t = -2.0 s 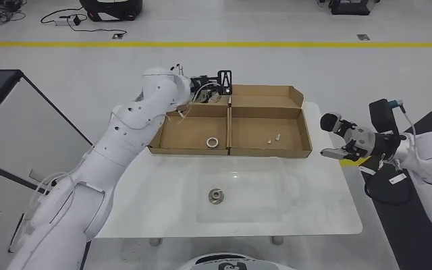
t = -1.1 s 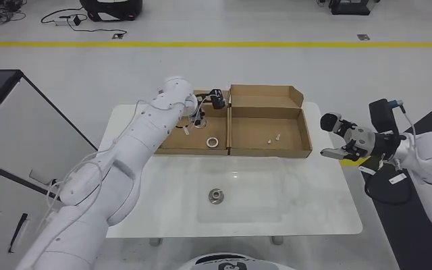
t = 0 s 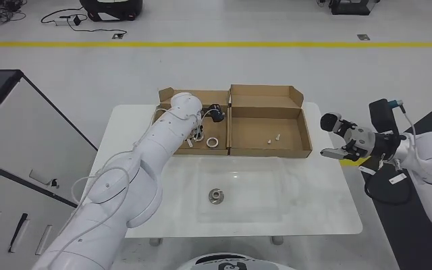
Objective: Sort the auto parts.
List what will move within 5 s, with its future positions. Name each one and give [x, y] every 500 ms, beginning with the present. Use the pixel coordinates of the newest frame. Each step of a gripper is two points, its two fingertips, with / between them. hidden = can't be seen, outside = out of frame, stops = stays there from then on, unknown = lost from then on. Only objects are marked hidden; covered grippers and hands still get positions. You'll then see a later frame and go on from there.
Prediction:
robot's left gripper: [196, 131]/[197, 133] [191, 119]/[196, 136] [199, 90]/[204, 123] [224, 85]/[220, 121] [245, 94]/[231, 132] [249, 115]/[227, 151] [247, 127]/[224, 163] [249, 141]/[226, 176] [251, 153]/[229, 188] [251, 153]/[229, 188] [250, 163]/[227, 197]

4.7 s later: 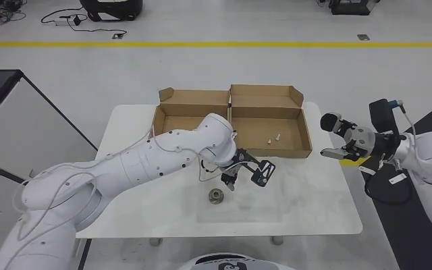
robot's left gripper: [251, 156]/[229, 191] [249, 166]/[225, 200] [245, 169]/[221, 203] [240, 173]/[217, 206] [237, 175]/[217, 202] [236, 176]/[218, 200] [236, 177]/[217, 201] [236, 177]/[218, 201] [237, 174]/[213, 206] [234, 174]/[211, 204] [229, 180]/[216, 197]

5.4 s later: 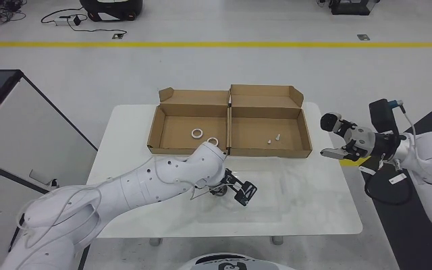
metal flange: [219, 189] [219, 188] [219, 188] [220, 188] [221, 188] [225, 186] [239, 181] [245, 178] [247, 177] [240, 170] [236, 167]
robot's left gripper: [231, 178]/[219, 194] [230, 179]/[219, 194] [226, 180]/[216, 194] [226, 178]/[216, 192] [223, 183]/[219, 189] [227, 182]/[223, 187] [241, 177]/[238, 182] [246, 171]/[244, 177] [247, 172]/[245, 179] [239, 166]/[238, 173] [234, 161]/[234, 169]

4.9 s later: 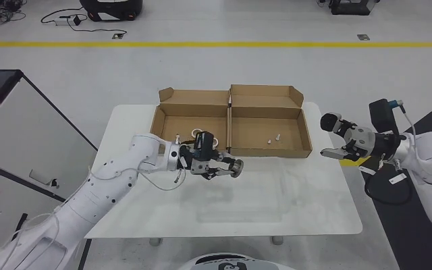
metal flange: [236, 168] [233, 164] [229, 162] [215, 144] [198, 135] [180, 130] [162, 127] [141, 123] [123, 117] [135, 123] [130, 123]
robot's left gripper: [235, 162]/[234, 170] [232, 156]/[232, 164] [227, 154]/[226, 163] [212, 136]/[211, 145] [198, 130]/[195, 140] [194, 131]/[190, 141] [160, 117]/[152, 129] [148, 116]/[137, 128] [127, 109]/[114, 122] [160, 121]/[151, 132] [131, 116]/[117, 129]

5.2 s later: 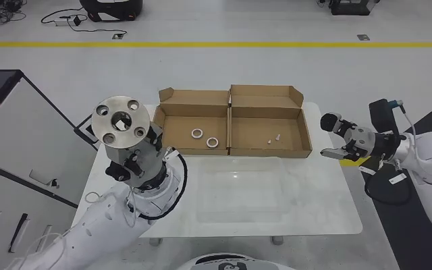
metal flange: [121, 122] [167, 133] [131, 121] [128, 117] [139, 115] [175, 94] [186, 78] [190, 84] [192, 87] [191, 90] [187, 94]
robot's left gripper: [131, 113]/[117, 127] [170, 125]/[161, 137] [140, 113]/[126, 126] [137, 110]/[124, 123] [146, 108]/[134, 120] [173, 89]/[170, 96] [181, 78]/[183, 81] [187, 84]/[191, 87] [187, 89]/[192, 91] [185, 90]/[191, 92] [179, 94]/[185, 95]

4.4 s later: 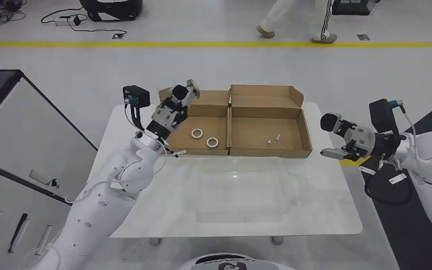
metal flange: [192, 89] [188, 93] [183, 97] [180, 106] [178, 117] [178, 127] [178, 132] [179, 133] [179, 133] hidden hidden
robot's left gripper: [186, 89]/[192, 91] [179, 95]/[185, 96] [178, 95]/[184, 97] [176, 104]/[181, 106] [174, 115]/[179, 117] [174, 122]/[179, 125] [174, 127]/[179, 129] [172, 126]/[180, 131] [164, 117]/[189, 130] [184, 103]/[213, 122] [183, 116]/[198, 151]

